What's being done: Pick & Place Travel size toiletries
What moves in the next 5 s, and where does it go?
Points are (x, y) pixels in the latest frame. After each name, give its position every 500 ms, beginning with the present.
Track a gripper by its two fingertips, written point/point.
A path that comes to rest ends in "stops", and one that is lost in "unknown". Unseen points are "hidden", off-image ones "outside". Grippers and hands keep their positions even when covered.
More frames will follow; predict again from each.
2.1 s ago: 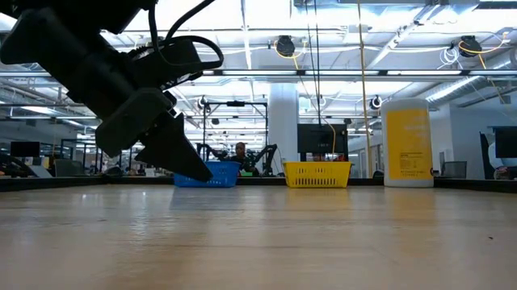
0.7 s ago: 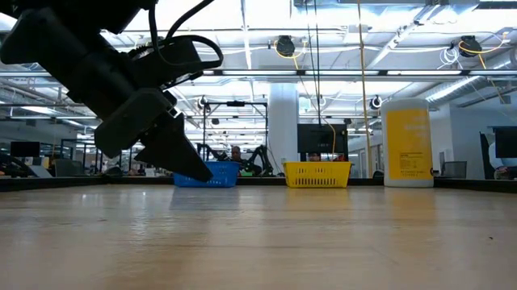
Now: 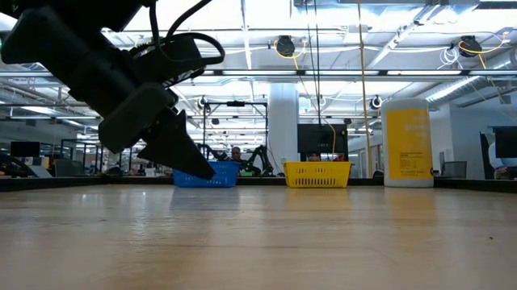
robot's left gripper: (214, 174)/(214, 174) (214, 173)/(214, 174) (217, 171)/(217, 171) (218, 169)/(219, 170) (181, 116)/(181, 116) (143, 95)/(142, 94) (120, 82)/(118, 81) (120, 70)/(119, 69) (121, 58)/(119, 57) (126, 74)/(125, 73) (129, 73)/(128, 72)
robot's right gripper: outside outside outside outside (358, 87)/(358, 87) (358, 88)/(358, 88) (360, 93)/(360, 93) stops

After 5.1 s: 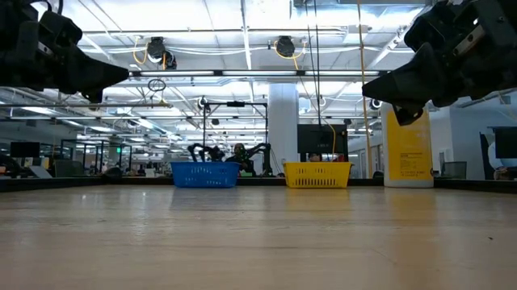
robot's right gripper: (360, 93)/(360, 93) (360, 93)/(360, 93) (360, 75)/(360, 75) (384, 94)/(384, 94) (404, 97)/(404, 97) (418, 90)/(418, 90) (422, 85)/(422, 85) stops

